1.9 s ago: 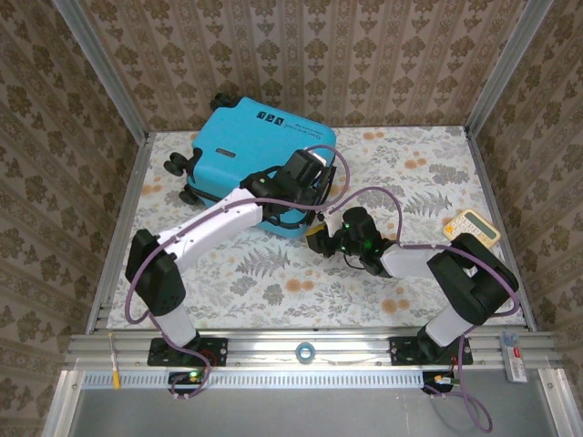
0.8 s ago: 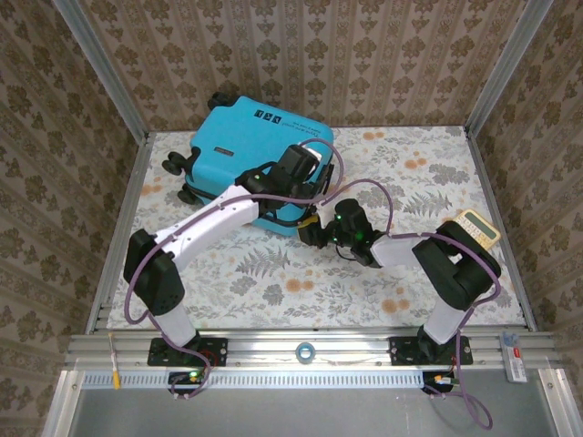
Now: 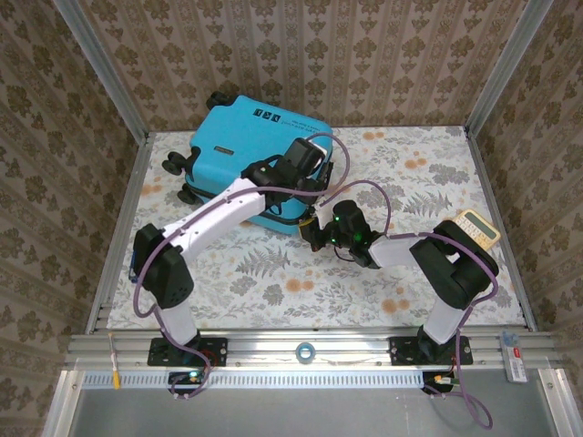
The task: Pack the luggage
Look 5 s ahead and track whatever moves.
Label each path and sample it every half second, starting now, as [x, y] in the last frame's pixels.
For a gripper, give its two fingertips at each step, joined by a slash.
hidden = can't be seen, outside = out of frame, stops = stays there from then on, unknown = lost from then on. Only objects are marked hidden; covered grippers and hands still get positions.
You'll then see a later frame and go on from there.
turquoise hard-shell suitcase: [255, 161] [255, 161] [255, 159] [255, 159] [255, 158] [256, 162] [258, 170] stops
robot's left gripper: [290, 172]/[313, 186] [291, 167]/[310, 179] [294, 169]/[311, 179] [295, 167]/[311, 177] [296, 171]/[312, 180] [295, 176]/[310, 186] [281, 198]/[295, 211] [267, 164]/[292, 179] [282, 138]/[306, 148] [308, 133]/[333, 143] [317, 138]/[335, 148]
robot's right gripper: [300, 225]/[300, 225] [300, 225]/[301, 225] [304, 222]/[305, 222] [318, 208]/[318, 208] [321, 202]/[321, 202] [326, 189]/[326, 189] [321, 211]/[322, 211] stops

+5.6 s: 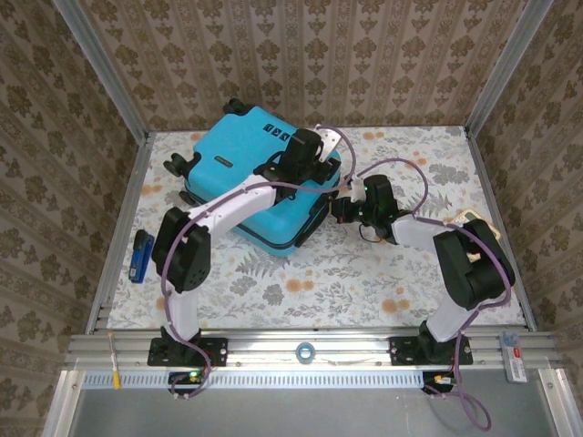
turquoise hard-shell suitcase: [260, 176] [258, 186] [258, 187] [259, 184] [270, 168] stops
robot's left gripper: [318, 153]/[334, 164] [312, 179]/[326, 193] [213, 182]/[239, 184] [197, 178]/[219, 172] [207, 146]/[225, 141] [269, 141]/[295, 149] [314, 145]/[336, 161] [315, 146]/[336, 161] [313, 145]/[335, 159] [309, 147]/[330, 158] [308, 148]/[328, 157]
robot's right gripper: [332, 204]/[332, 204] [322, 230]/[323, 230] [322, 227]/[322, 227] [322, 225]/[323, 224] [320, 222]/[320, 222] [319, 222]/[319, 222] [317, 223]/[319, 222] [315, 226]/[317, 225] [311, 221]/[311, 221] [313, 220]/[313, 220] [320, 218]/[320, 218]

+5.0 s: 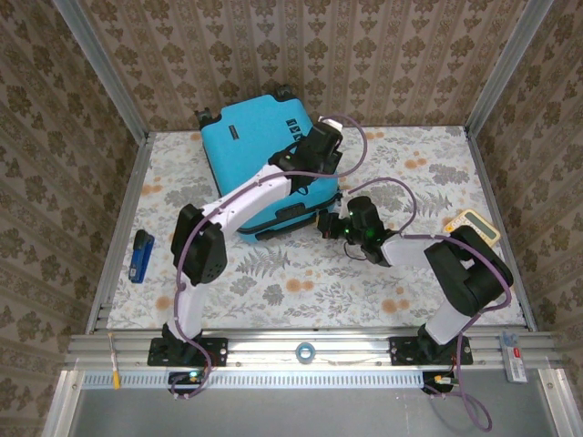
robot's left gripper: [308, 148]/[328, 157] [308, 148]/[328, 156] [308, 150]/[326, 158] [308, 152]/[325, 160] [292, 170]/[308, 178] [291, 167]/[314, 180] [302, 155]/[323, 167] [304, 157]/[322, 167] [304, 158]/[321, 168] stops
robot's right gripper: [319, 218]/[320, 218] [329, 214]/[330, 214] [333, 213]/[333, 213] [339, 210]/[339, 210] [326, 223]/[327, 223] [322, 226]/[323, 226] [325, 222]/[325, 222] [335, 212]/[335, 212] [328, 218]/[331, 217] [321, 217]/[329, 214] [315, 218]/[321, 215]

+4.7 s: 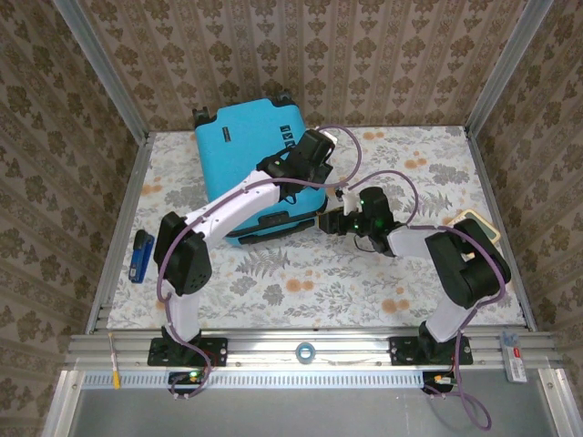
robot's left gripper: [303, 160]/[320, 171] [302, 160]/[319, 171] [298, 170]/[313, 180] [294, 169]/[316, 184] [295, 165]/[311, 178] [295, 167]/[311, 177] [295, 167]/[311, 177] [296, 167]/[311, 176] [295, 169]/[311, 179] [231, 174]/[261, 181] [194, 192]/[221, 185]
robot's right gripper: [316, 217]/[324, 214] [314, 221]/[314, 221] [310, 231]/[310, 230] [304, 235]/[305, 235] [309, 232]/[310, 232] [321, 223]/[321, 223] [321, 214]/[322, 214] [320, 206]/[320, 206] [319, 202]/[321, 201] [327, 165]/[341, 160] [305, 161]/[322, 156]

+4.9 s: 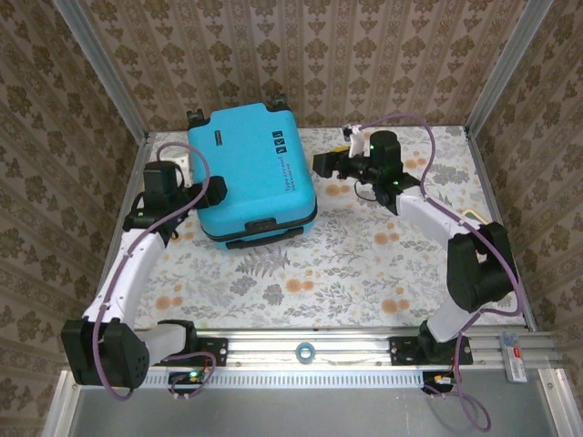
turquoise hard-shell suitcase: [249, 173] [251, 171] [273, 170] [303, 171] stops
robot's left gripper: [192, 189]/[221, 184] [197, 190]/[221, 183] [213, 177]/[235, 173] [248, 182]/[270, 184] [231, 177]/[258, 181] [197, 176]/[230, 175] [157, 192]/[192, 185] [166, 215]/[197, 211] [173, 211]/[205, 209] stops
robot's right gripper: [311, 157]/[329, 153] [291, 169]/[308, 164] [304, 165]/[320, 162] [341, 175]/[360, 175] [350, 176]/[372, 177] [371, 173]/[399, 178] [390, 176]/[420, 185] [396, 176]/[427, 187] [403, 176]/[435, 189] [401, 187]/[435, 193] [399, 196]/[431, 200]

